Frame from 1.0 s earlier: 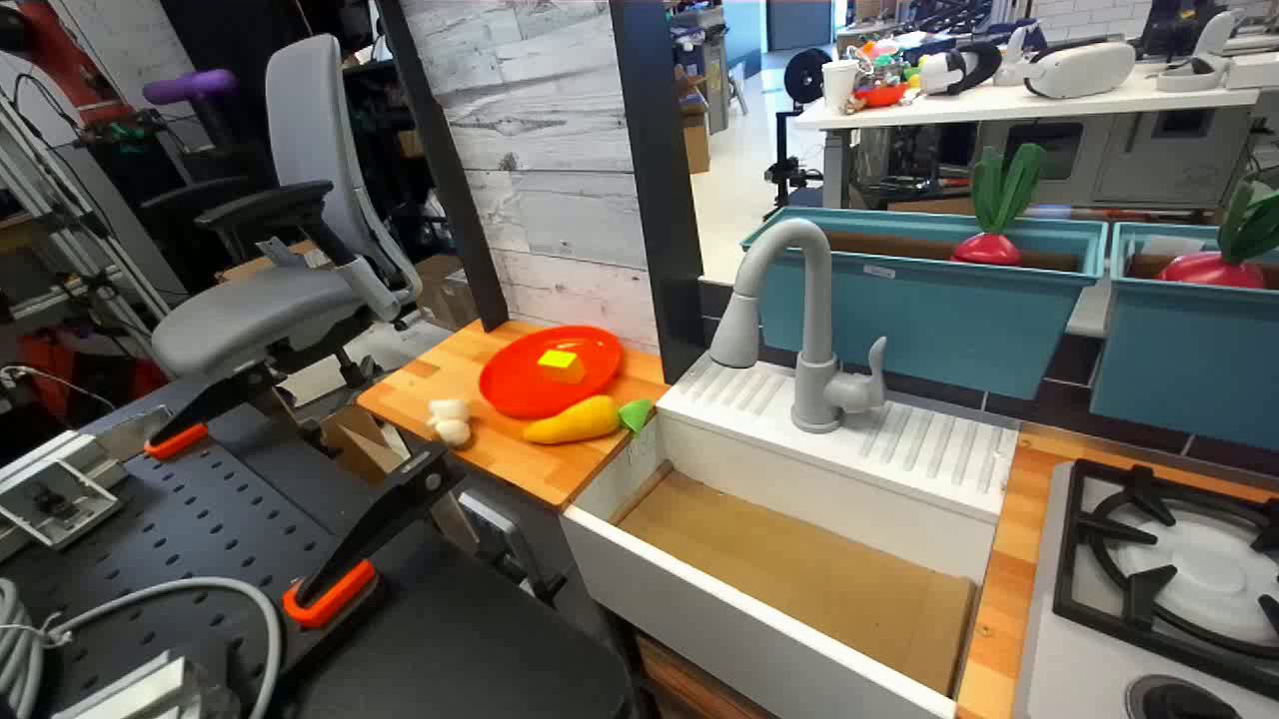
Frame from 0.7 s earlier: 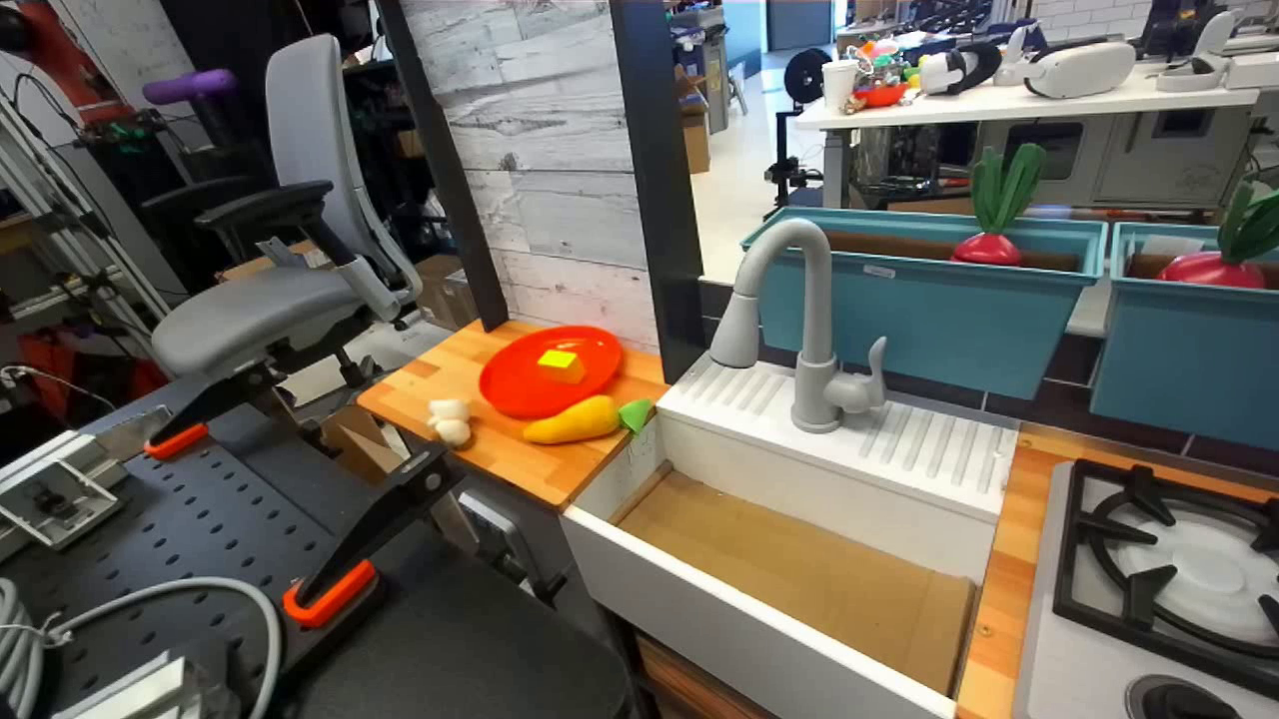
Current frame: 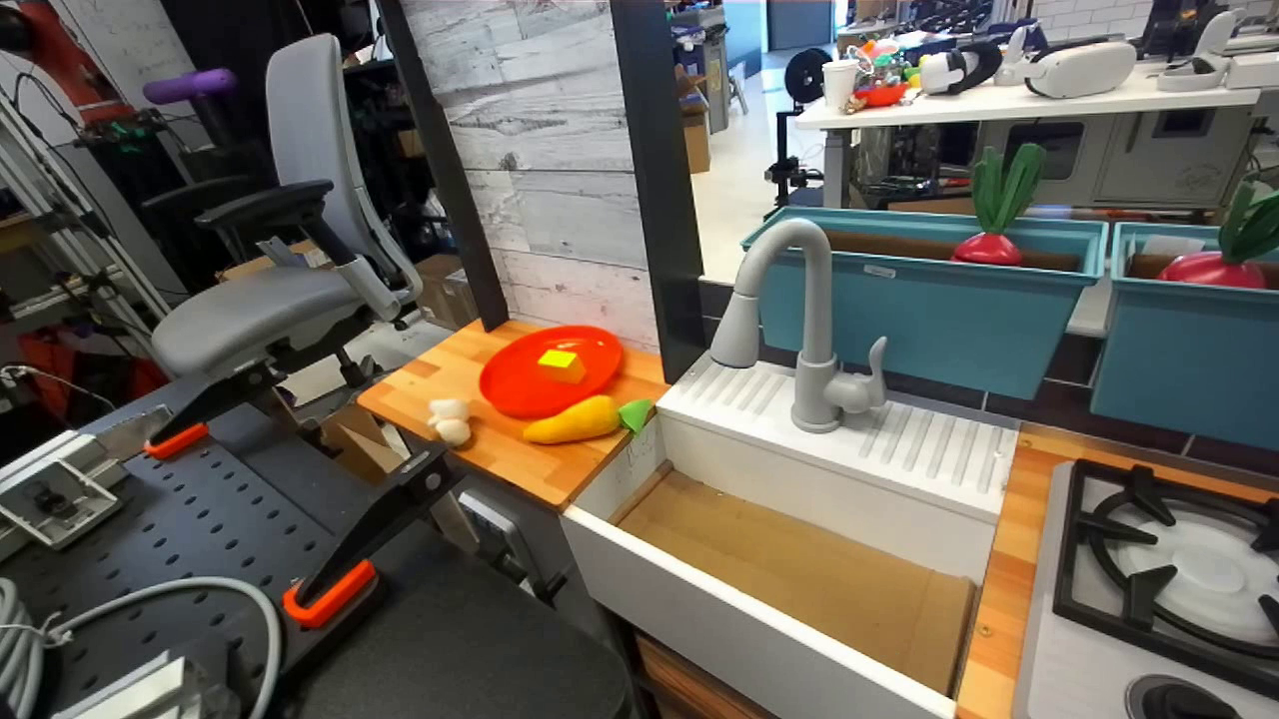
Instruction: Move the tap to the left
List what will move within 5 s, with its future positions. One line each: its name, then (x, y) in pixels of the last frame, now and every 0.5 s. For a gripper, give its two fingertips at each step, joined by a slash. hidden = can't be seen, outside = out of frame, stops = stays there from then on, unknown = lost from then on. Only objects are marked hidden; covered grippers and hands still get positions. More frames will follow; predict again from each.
gripper: outside outside (613, 30)/(548, 2) (748, 142)/(673, 104) (779, 238)/(705, 189) (791, 312)/(713, 260) (776, 339)/(726, 306) (755, 330)/(730, 314) (728, 317)/(709, 298) (705, 235)/(694, 215) (718, 187)/(704, 159)

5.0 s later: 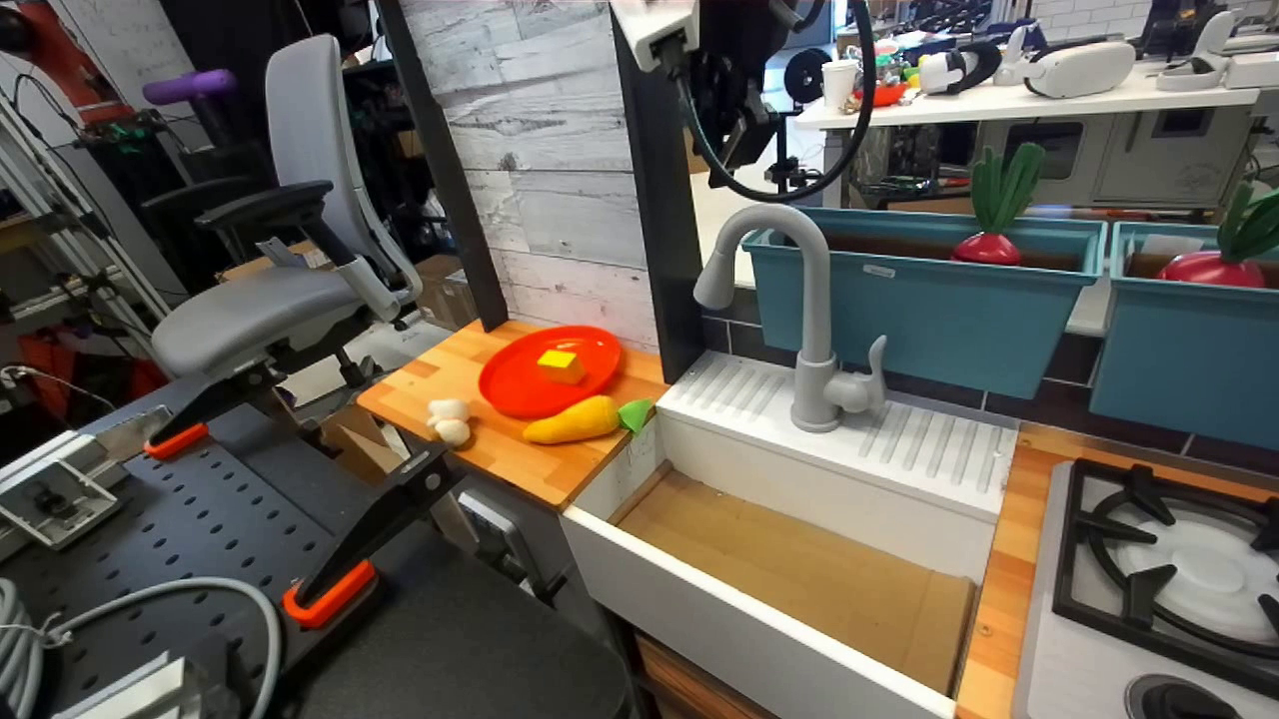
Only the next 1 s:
gripper: (718, 187)/(704, 159) (718, 206)/(677, 148) (623, 188)/(561, 123)

